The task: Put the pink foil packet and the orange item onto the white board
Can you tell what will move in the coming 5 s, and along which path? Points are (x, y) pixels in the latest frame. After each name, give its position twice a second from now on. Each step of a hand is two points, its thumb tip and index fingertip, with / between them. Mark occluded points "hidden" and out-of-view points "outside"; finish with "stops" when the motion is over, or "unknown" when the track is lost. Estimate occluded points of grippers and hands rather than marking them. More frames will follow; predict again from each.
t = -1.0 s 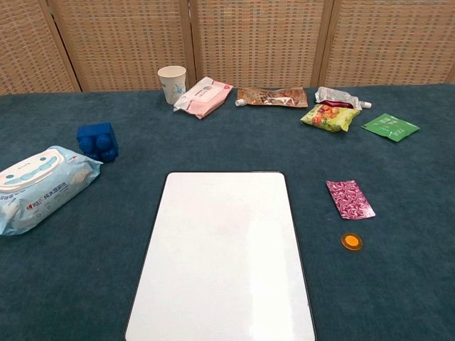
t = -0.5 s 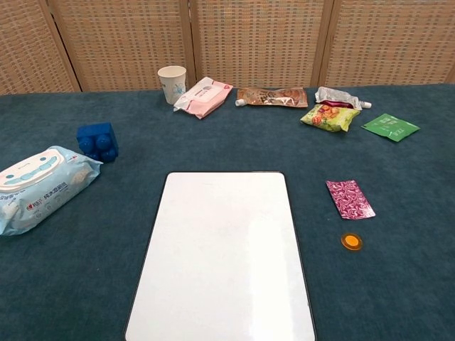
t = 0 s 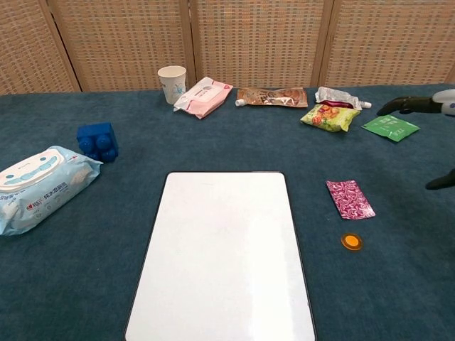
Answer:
pink foil packet: (350, 200) (350, 200) (350, 200) (350, 201) (346, 201) (324, 192) (275, 204) (225, 226) (219, 229) stops
five-fingered robot hand: (427, 187)/(378, 114) (377, 211)/(343, 163) (370, 218)/(339, 174) (372, 222)/(344, 181) (370, 219)/(344, 180) (345, 205)/(326, 170) (296, 215)/(279, 181) (260, 235)/(229, 169) (301, 235)/(270, 186) (341, 248)/(316, 215) (356, 255)/(335, 227)

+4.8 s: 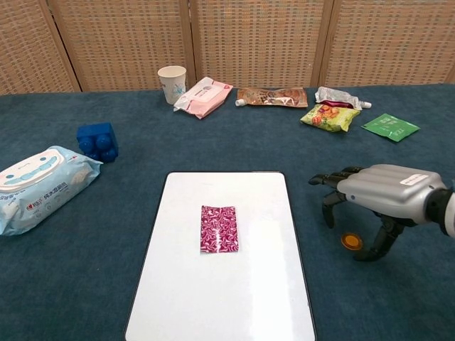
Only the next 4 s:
round orange disc: (351, 242) (351, 242) (351, 242) (350, 247) (321, 221) (259, 211) (233, 215) (224, 222) (226, 229)
five-fingered robot hand: (355, 257)/(331, 227) (360, 252)/(342, 229) (360, 251)/(346, 232) (357, 257)/(348, 237) (328, 231)/(319, 212) (265, 222)/(260, 204) (239, 225)/(236, 208) (230, 227)/(223, 207) (230, 227)/(217, 200)

